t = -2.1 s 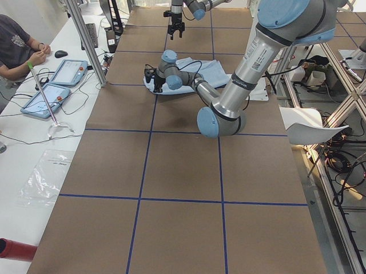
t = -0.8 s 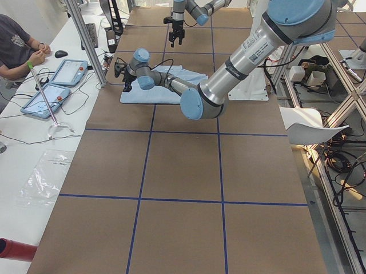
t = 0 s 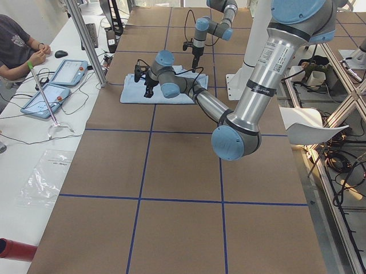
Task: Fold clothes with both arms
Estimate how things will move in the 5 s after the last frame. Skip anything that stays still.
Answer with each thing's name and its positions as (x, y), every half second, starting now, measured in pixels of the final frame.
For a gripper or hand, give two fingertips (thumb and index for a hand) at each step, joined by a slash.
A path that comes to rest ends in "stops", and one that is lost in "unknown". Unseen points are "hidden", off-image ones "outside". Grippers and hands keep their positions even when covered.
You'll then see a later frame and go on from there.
robot's right gripper: (194, 72)/(196, 66) (199, 79)/(197, 71) (200, 79)/(196, 70) (198, 76)/(194, 66) (196, 68)/(191, 59) (195, 63)/(191, 54) (193, 68)/(195, 60) (196, 72)/(204, 69) (199, 75)/(209, 73) stops

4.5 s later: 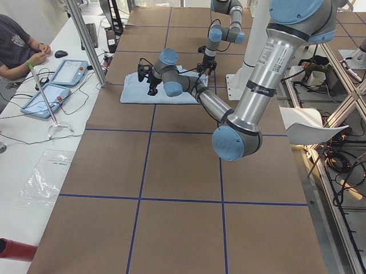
robot's left gripper: (149, 94)/(148, 83) (149, 94)/(148, 83) (149, 94)/(149, 83) (150, 94)/(149, 83) (150, 94)/(149, 83) (163, 90)/(160, 80) (190, 93)/(184, 85) (207, 101)/(200, 95) (209, 103)/(202, 97) (207, 104)/(202, 99) (205, 101)/(204, 100)

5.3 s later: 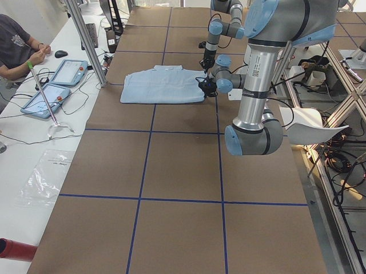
light blue shirt: (164, 86) (168, 85) (172, 84) (172, 84) (168, 84) (164, 84) (161, 84) stops
robot's left gripper: (205, 97)/(205, 97) (211, 84)/(211, 84) (212, 75)/(212, 75) (193, 74)/(193, 74) (171, 79)/(171, 79) (153, 82)/(153, 82) (142, 89)/(142, 89) (139, 92)/(139, 92) (131, 95)/(130, 92) (133, 97)/(132, 93) (142, 108)/(144, 100)
robot's right gripper: (206, 73)/(206, 73) (220, 67)/(220, 67) (213, 58)/(213, 58) (191, 57)/(191, 57) (169, 62)/(169, 62) (158, 64)/(158, 64) (153, 66)/(153, 66) (149, 68)/(150, 68) (140, 66)/(148, 64) (139, 57)/(149, 54) (147, 40)/(153, 36)

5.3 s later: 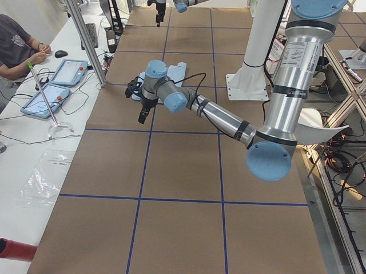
robot's left gripper: (142, 122)/(148, 111) (138, 154)/(147, 139) (148, 182)/(157, 164) (156, 197)/(164, 179) (157, 196)/(164, 177) (161, 190)/(169, 171) stops
robot's right gripper: (159, 27)/(162, 22) (172, 13)/(172, 8) (178, 9)/(178, 3) (179, 9)/(179, 4) stops

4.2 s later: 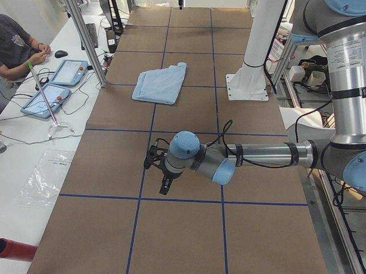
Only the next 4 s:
human hand on the right: (45, 49)/(46, 54) (42, 46)/(44, 51) (39, 43)/(42, 47) (33, 38)/(35, 42) (17, 28)/(17, 29) (3, 20)/(1, 18) (17, 30)/(16, 31) (31, 40)/(31, 43) (45, 50)/(46, 55)

